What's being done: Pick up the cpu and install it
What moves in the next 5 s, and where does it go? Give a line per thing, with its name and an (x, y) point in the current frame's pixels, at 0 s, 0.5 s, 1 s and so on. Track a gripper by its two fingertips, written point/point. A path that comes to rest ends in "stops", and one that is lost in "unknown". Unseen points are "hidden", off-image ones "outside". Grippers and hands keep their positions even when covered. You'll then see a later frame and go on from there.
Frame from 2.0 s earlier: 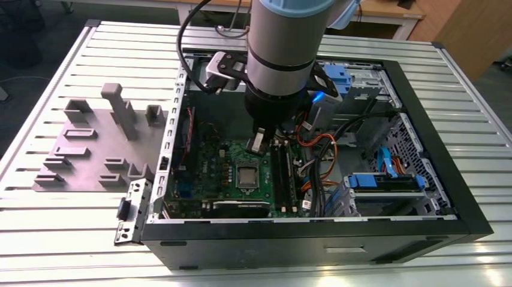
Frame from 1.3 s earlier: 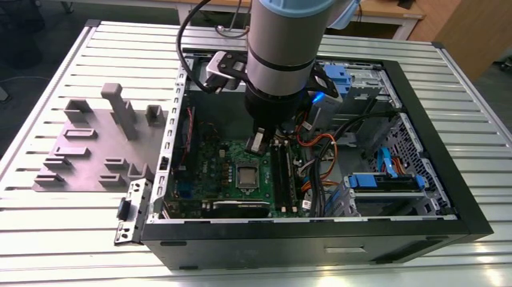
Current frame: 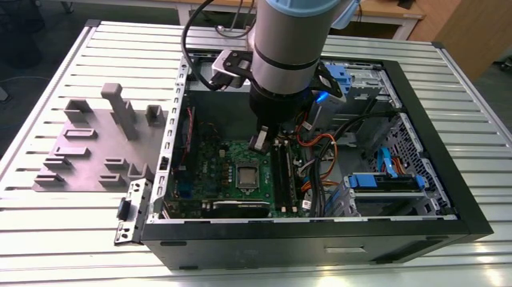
gripper: (268, 149)/(268, 150) (268, 149)/(268, 149) (268, 149)/(268, 149) (268, 149)/(268, 149) (268, 149)/(268, 149) (268, 149)/(268, 149) (268, 146)/(268, 147) (269, 145)/(269, 145) (272, 143)/(272, 143) stops

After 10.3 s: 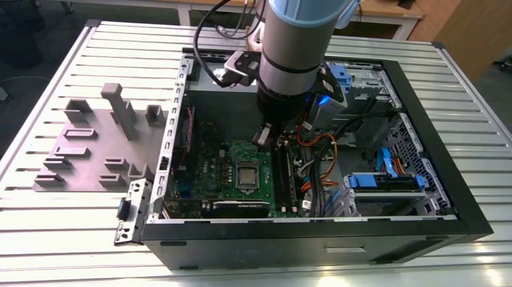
gripper: (273, 146)/(273, 146) (273, 147)/(273, 147) (273, 148)/(273, 149) (273, 149)/(273, 149) (273, 149)/(273, 149) (272, 151)/(272, 151) (273, 153)/(272, 153) (273, 155)/(273, 155) stops

